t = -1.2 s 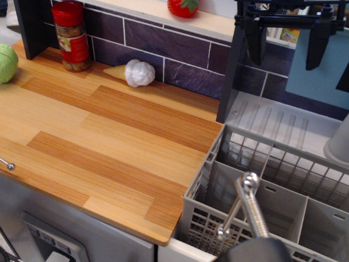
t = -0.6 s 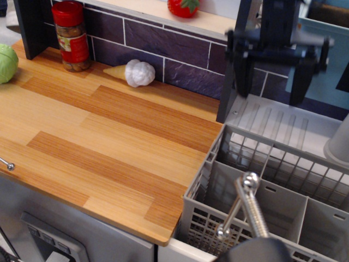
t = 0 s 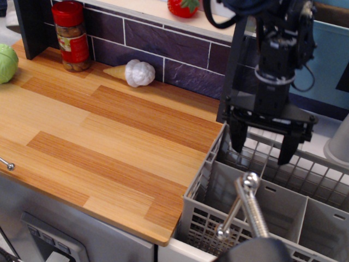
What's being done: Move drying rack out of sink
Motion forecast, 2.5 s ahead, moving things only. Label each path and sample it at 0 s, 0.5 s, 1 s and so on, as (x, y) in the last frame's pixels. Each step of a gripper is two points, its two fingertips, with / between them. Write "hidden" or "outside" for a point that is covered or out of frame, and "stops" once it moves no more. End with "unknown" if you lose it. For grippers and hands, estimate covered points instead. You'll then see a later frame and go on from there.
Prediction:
gray plastic drying rack: (300, 232) (300, 232) (300, 232) (301, 226) (306, 183) (251, 144)
black robot gripper: (238, 152)/(282, 164) (240, 172)/(278, 185) (250, 174)/(269, 181) (254, 170)/(266, 174) (256, 120)/(272, 124) (205, 79)/(221, 84)

